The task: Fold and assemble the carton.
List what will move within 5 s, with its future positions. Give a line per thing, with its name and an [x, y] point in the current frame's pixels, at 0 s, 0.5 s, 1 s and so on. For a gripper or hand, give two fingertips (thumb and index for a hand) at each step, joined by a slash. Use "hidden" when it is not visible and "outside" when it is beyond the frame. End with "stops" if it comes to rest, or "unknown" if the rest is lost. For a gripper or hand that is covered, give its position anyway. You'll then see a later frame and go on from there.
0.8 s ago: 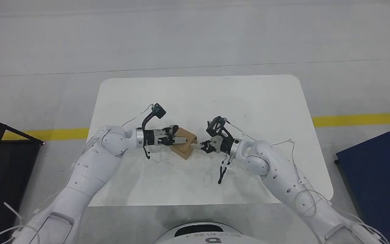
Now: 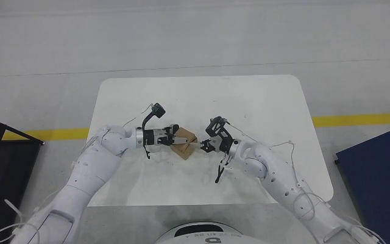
robot's left gripper: [179, 130]/[187, 142] [179, 130]/[187, 142] [180, 131]/[187, 143] [180, 132]/[188, 144] [179, 132]/[188, 144] [178, 131]/[187, 143] [176, 131]/[183, 146] [162, 112]/[170, 127] stops
robot's right gripper: [189, 146]/[208, 122] [189, 147]/[209, 122] [187, 148]/[207, 123] [190, 152]/[208, 125] [192, 140]/[212, 118] [190, 143]/[211, 120] [190, 144]/[211, 120] [188, 142]/[199, 123] [182, 142]/[182, 142] [182, 143]/[182, 143] [190, 154]/[190, 154]

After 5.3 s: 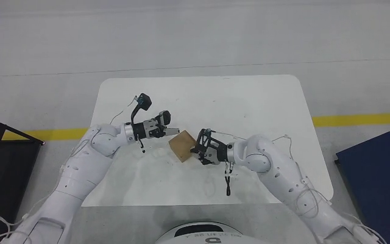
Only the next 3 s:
robot's left gripper: [170, 115]/[179, 132] [171, 119]/[180, 136] [160, 135]/[164, 156] [166, 145]/[168, 166] [170, 145]/[172, 164] stops
robot's right gripper: [190, 154]/[190, 154] [187, 149]/[187, 148] [199, 123]/[200, 123] [189, 131]/[189, 131] stops

